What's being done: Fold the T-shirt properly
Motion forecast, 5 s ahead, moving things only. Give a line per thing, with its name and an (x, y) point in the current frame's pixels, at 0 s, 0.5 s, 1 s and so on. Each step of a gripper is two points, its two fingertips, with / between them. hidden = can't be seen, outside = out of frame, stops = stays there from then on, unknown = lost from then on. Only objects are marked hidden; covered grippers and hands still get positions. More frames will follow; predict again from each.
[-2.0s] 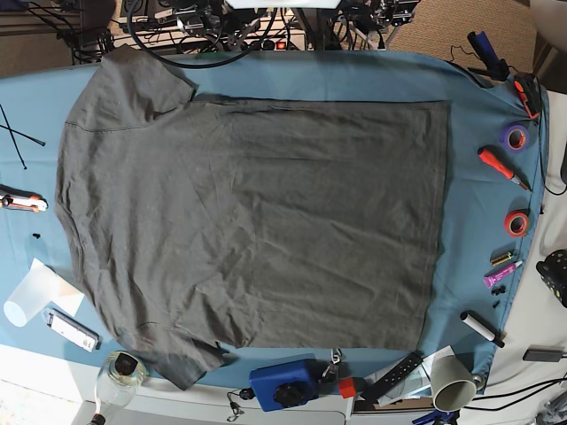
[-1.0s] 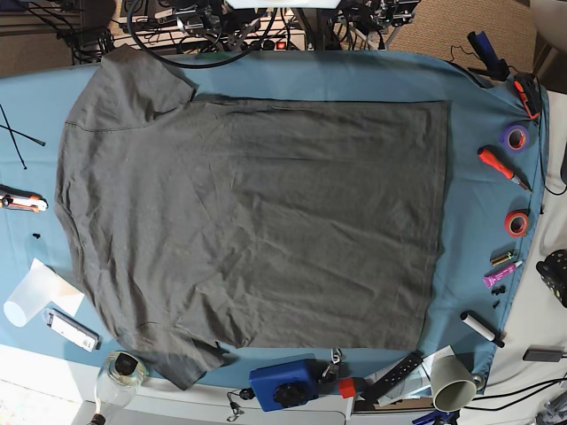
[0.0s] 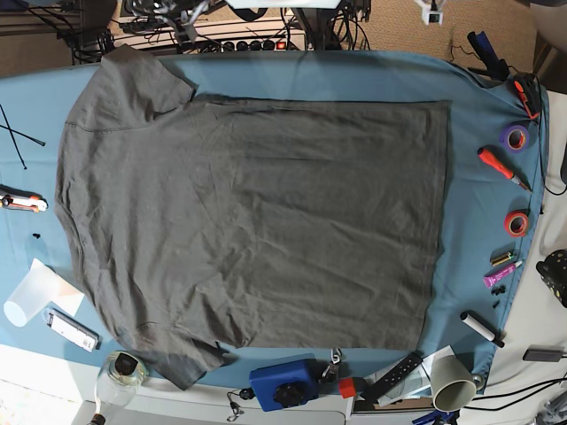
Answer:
robot's left gripper: outside outside outside outside outside outside outside outside outside (416, 38)/(415, 38) (439, 109)/(408, 107)
robot's right gripper: outside outside (102, 36)/(91, 37) (82, 43)/(72, 44) (88, 55)/(65, 56) (106, 46)/(92, 43) (136, 57)/(122, 55) (143, 52)/(136, 51) (110, 62)/(109, 62) (111, 54)/(110, 54) (111, 54)/(110, 54)

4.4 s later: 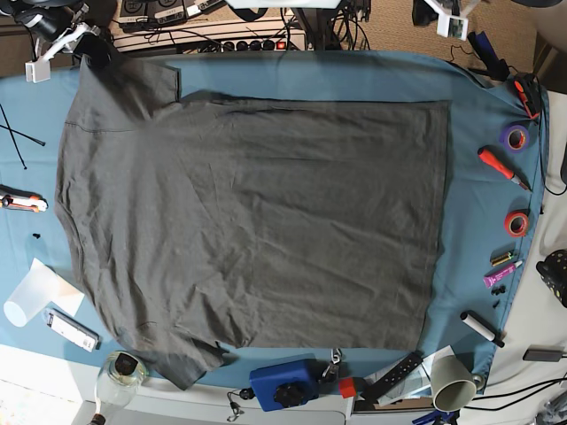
grey T-shirt: (242, 220) (242, 220) (242, 220) (242, 220) (242, 220) (242, 220) (241, 211) (242, 197) (246, 190) (244, 196) (243, 208)
robot's left gripper: (417, 27)/(416, 27) (442, 102)/(411, 100) (447, 113)/(418, 115) (454, 113)/(428, 120) (442, 115)/(428, 121) (428, 119)/(426, 119) (432, 115)/(430, 115) (450, 82)/(448, 83) (450, 92)/(448, 92) (458, 110)/(456, 110) (459, 129)/(457, 129)
robot's right gripper: (111, 54)/(110, 54) (111, 54)/(110, 54) (112, 53)/(111, 53) (113, 50)/(112, 50) (113, 50)/(112, 50) (111, 55)/(111, 55) (77, 57)/(77, 57) (89, 29)/(89, 29) (89, 46)/(89, 46) (85, 66)/(85, 66) (88, 90)/(87, 90)

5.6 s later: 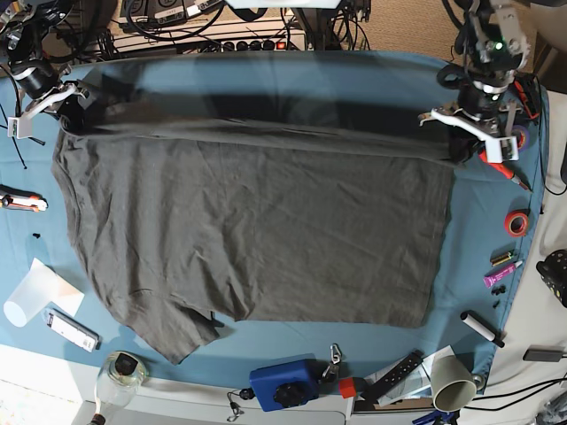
grey T-shirt: (242, 224) (240, 230) (241, 231) (242, 232) (242, 237) stops
robot's left gripper: (461, 163)/(459, 163) (447, 183)/(444, 183) (440, 194)/(437, 194) (438, 215)/(435, 216) (435, 226)/(433, 227) (432, 231)/(430, 231) (440, 231)/(423, 233) (457, 248)/(437, 249) (457, 201)/(434, 202) (457, 200)/(434, 201) (462, 189)/(439, 193)
robot's right gripper: (85, 120)/(84, 120) (81, 135)/(81, 135) (90, 166)/(89, 166) (100, 191)/(99, 190) (99, 217)/(98, 217) (105, 221)/(104, 221) (105, 229)/(95, 226) (70, 247)/(62, 242) (25, 230)/(18, 225) (26, 227)/(19, 222) (28, 225)/(20, 220)

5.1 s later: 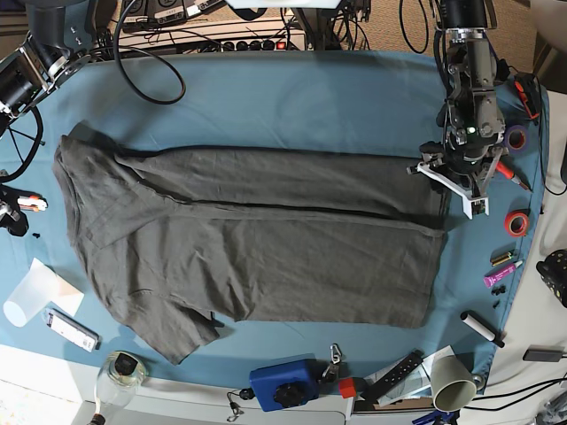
robot's left gripper: (459, 187)/(436, 192) (443, 188)/(440, 189) (437, 189)/(435, 189) (437, 188)/(434, 189) (435, 188)/(433, 189) (435, 188)/(433, 189) (435, 188)/(433, 189) (435, 188)/(432, 189) (435, 188)/(432, 189) (428, 187)/(425, 187) (443, 182)/(440, 182)
robot's right gripper: (28, 226)/(20, 221) (33, 220)/(25, 216) (57, 196)/(49, 192) (62, 172)/(55, 166) (52, 155)/(45, 149) (54, 156)/(40, 147) (65, 164)/(49, 154) (86, 169)/(74, 160) (92, 162)/(89, 159) (89, 159)/(88, 158) (77, 159)/(76, 158)

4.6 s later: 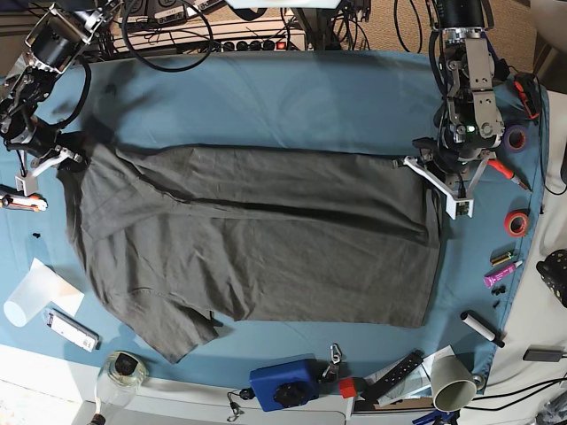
grey T-shirt: (242, 236) (244, 227) (246, 206) (247, 185) (246, 177) stops
robot's left gripper: (430, 186)/(427, 187) (445, 180)/(442, 180) (459, 142)/(457, 142) (458, 117)/(455, 117) (457, 112)/(455, 112) (465, 113)/(453, 113) (486, 156)/(471, 155) (480, 158)/(465, 158) stops
robot's right gripper: (88, 157)/(86, 157) (75, 157)/(73, 156) (76, 137)/(74, 137) (60, 106)/(58, 106) (60, 105)/(58, 105) (61, 105)/(55, 103) (24, 148)/(16, 146) (31, 205)/(15, 201) (69, 255)/(53, 251) (106, 235)/(89, 232) (103, 216)/(102, 215)

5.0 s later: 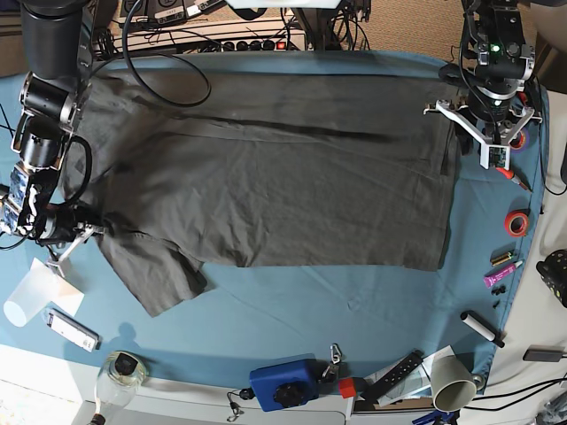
robot's left gripper: (479, 157)/(465, 156) (478, 156)/(464, 156) (479, 157)/(464, 156) (479, 159)/(465, 158) (479, 157)/(465, 156) (479, 157)/(465, 156) (481, 168)/(466, 168) (472, 219)/(446, 218) (439, 264)/(415, 262) (444, 263)/(422, 262) (433, 257)/(429, 257)
robot's right gripper: (103, 216)/(102, 215) (103, 191)/(101, 191) (99, 156)/(97, 156) (106, 160)/(95, 162) (87, 207)/(69, 205) (104, 241)/(90, 236) (143, 243)/(127, 238) (147, 241)/(132, 237) (148, 240)/(132, 236) (149, 239)/(133, 235) (142, 235)/(140, 234)

